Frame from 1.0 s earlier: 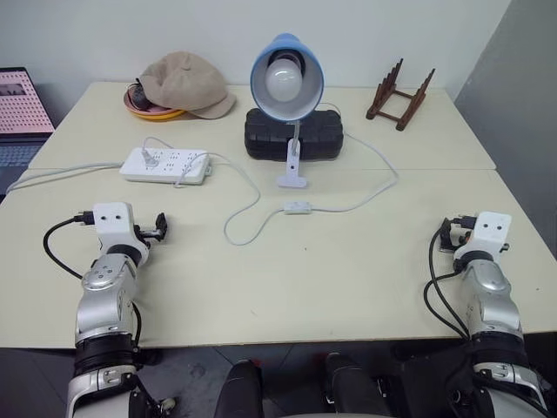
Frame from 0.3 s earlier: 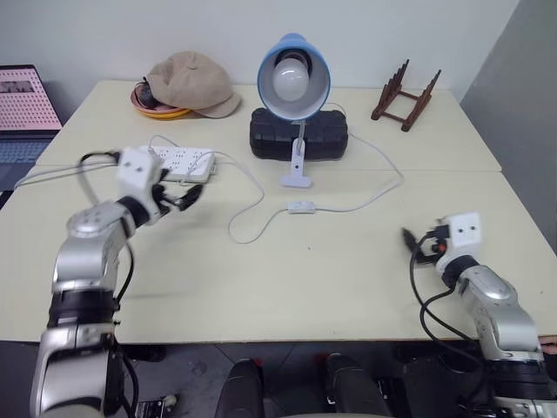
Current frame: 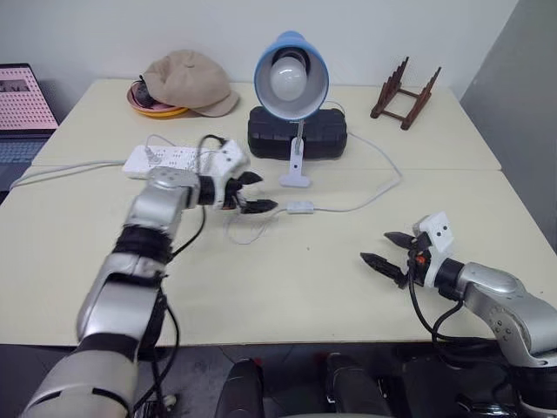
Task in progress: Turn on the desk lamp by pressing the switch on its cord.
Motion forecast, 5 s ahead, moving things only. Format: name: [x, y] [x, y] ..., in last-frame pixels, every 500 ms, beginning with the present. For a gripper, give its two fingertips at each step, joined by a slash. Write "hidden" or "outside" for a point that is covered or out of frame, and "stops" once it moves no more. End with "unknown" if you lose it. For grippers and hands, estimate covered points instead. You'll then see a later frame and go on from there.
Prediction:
white inline cord switch: [299, 207] [300, 208] [308, 207] [323, 192] [337, 201] [342, 206] stops
left gripper: [278, 205]/[263, 179] [300, 227]/[291, 200] [306, 214]/[299, 200] [321, 204]/[314, 189] [333, 217]/[326, 202] [340, 219]/[329, 206] stops
right gripper: [360, 253]/[384, 234] [351, 256]/[379, 241] [354, 252]/[383, 241] [336, 225]/[358, 224] [327, 207]/[334, 206] [329, 202]/[332, 200] [330, 204]/[333, 202] [331, 206]/[334, 204] [332, 202]/[336, 200] stops

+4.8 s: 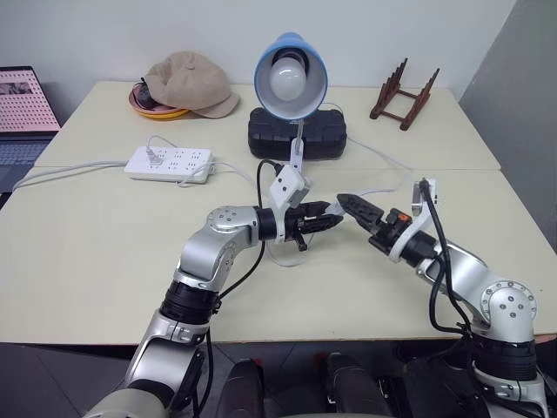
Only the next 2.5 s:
white inline cord switch: [343, 205] [343, 204] [342, 205] [338, 209] [333, 213] [329, 220]
left gripper: [344, 218]/[332, 205] [342, 218]/[331, 205] [339, 220]/[330, 206] [335, 223]/[326, 208] [331, 225]/[322, 210] [327, 230]/[320, 215]
right gripper: [336, 196]/[339, 194] [331, 203]/[334, 201] [332, 209]/[336, 206] [340, 226]/[351, 211] [348, 243]/[366, 215] [356, 259]/[379, 219]

